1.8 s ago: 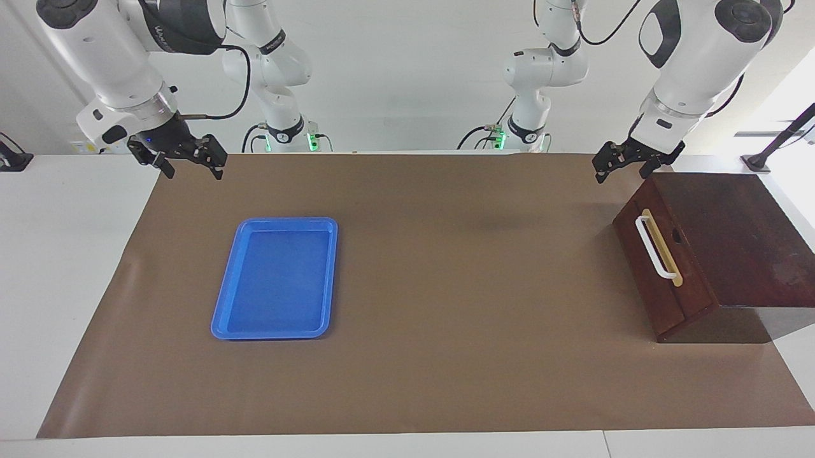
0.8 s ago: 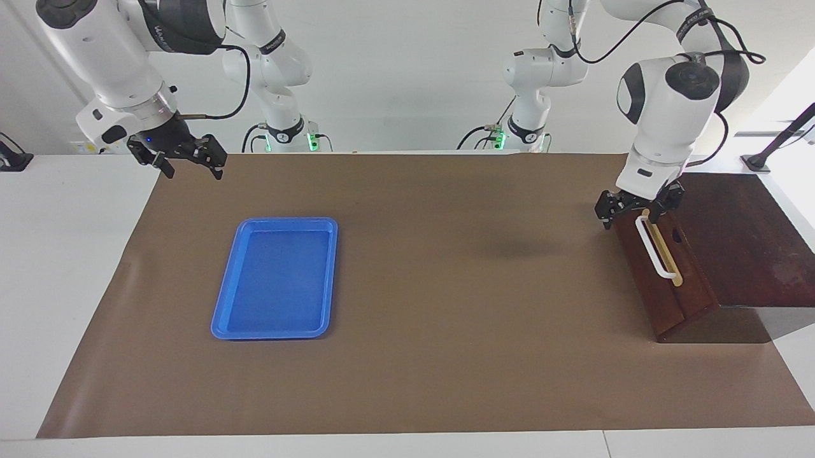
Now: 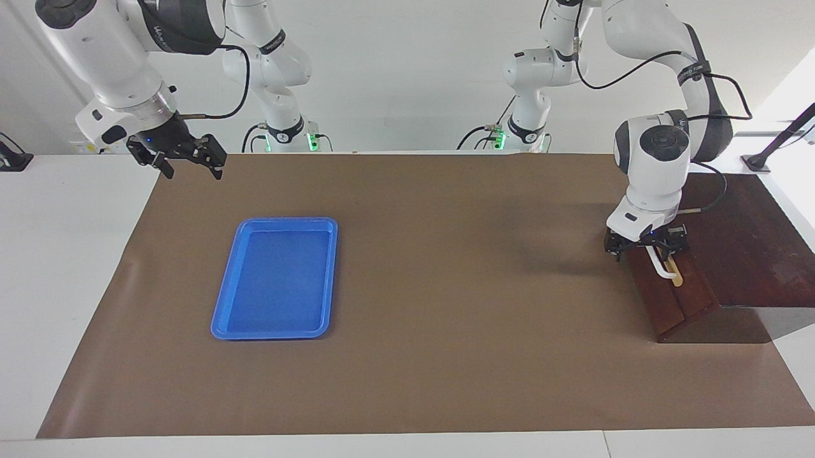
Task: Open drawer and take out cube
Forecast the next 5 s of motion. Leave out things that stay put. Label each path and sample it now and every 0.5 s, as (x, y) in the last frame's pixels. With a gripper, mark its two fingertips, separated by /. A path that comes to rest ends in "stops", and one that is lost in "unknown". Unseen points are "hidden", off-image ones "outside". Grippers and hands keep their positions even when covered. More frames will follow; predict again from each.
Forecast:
wooden drawer with white handle: (708, 251) (696, 251) (642, 251) stops
yellow cube: hidden (690, 247) (639, 244) (639, 245) (637, 246) (637, 246) (640, 244) (636, 237) (557, 220) (477, 200) (455, 204)
robot's left gripper: (621, 259)/(664, 257) (606, 262)/(648, 261) (547, 264)/(586, 260) (555, 256)/(595, 248) (643, 254)/(681, 241) (623, 248)/(659, 238) (622, 248)/(645, 241) (634, 237)/(655, 229) (552, 228)/(561, 211) (466, 210)/(465, 192) (449, 217)/(446, 200)
robot's right gripper: (172, 175)/(217, 176) (171, 176)/(216, 175) (170, 176)/(216, 175) (169, 176)/(215, 175) (167, 175)/(212, 175) (159, 175)/(205, 174) (159, 176)/(205, 173) (198, 176)/(239, 180) (283, 192)/(311, 210) (348, 202)/(365, 228) (374, 199)/(387, 227)

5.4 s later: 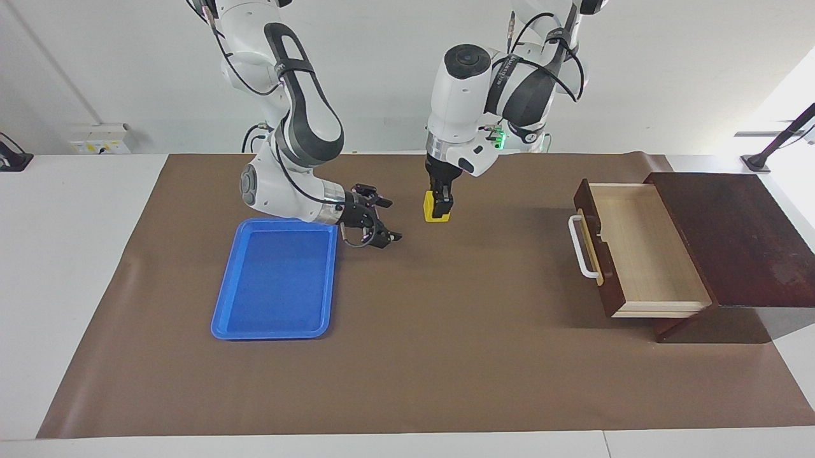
robot's right gripper: (391, 207)/(400, 237) (412, 206)/(421, 235) (420, 206)/(430, 235) (421, 203)/(429, 233) (424, 195)/(431, 225) (430, 196)/(436, 225) (428, 197)/(434, 225) (428, 197)/(434, 226) (431, 201)/(435, 225) stops

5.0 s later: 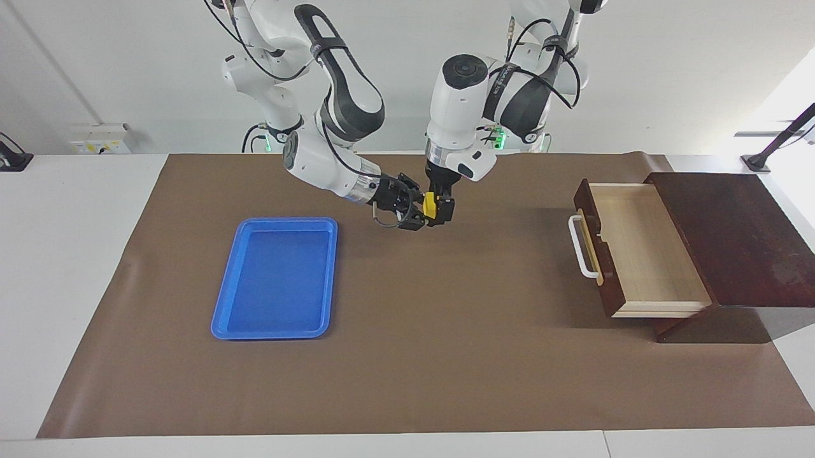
wooden drawer with white handle: (639, 251) (639, 251) (640, 251) (653, 251) (689, 251) (708, 251) stops
yellow cube: (434, 206) (431, 209) (385, 230) (325, 234) (306, 236) stops
robot's left gripper: (440, 224)/(434, 195) (484, 235)/(475, 203) (571, 260)/(560, 228) (610, 262)/(598, 230) (657, 258)/(644, 226) (667, 257)/(658, 226) (631, 215)/(646, 187) (599, 175)/(634, 163) (589, 167)/(626, 159) stops
robot's right gripper: (432, 206)/(435, 224) (429, 208)/(431, 226) (384, 229)/(384, 248) (326, 234)/(327, 251) (306, 236)/(308, 253) (306, 235)/(308, 251) (305, 237)/(306, 253) (305, 238)/(306, 254) (301, 232)/(303, 259) (301, 226)/(302, 254) (260, 205)/(272, 229)

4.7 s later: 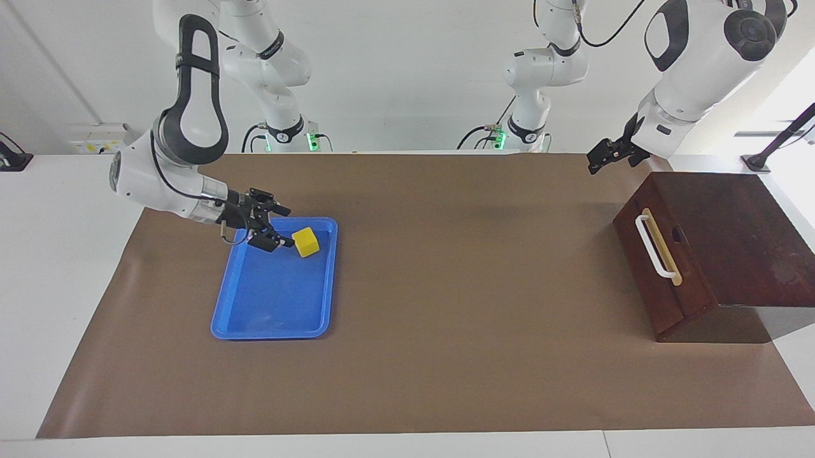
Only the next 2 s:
robot's right gripper: (288, 214)/(292, 243) (222, 204)/(250, 217) (171, 204)/(216, 199) (163, 177)/(212, 172) (162, 182)/(208, 178)

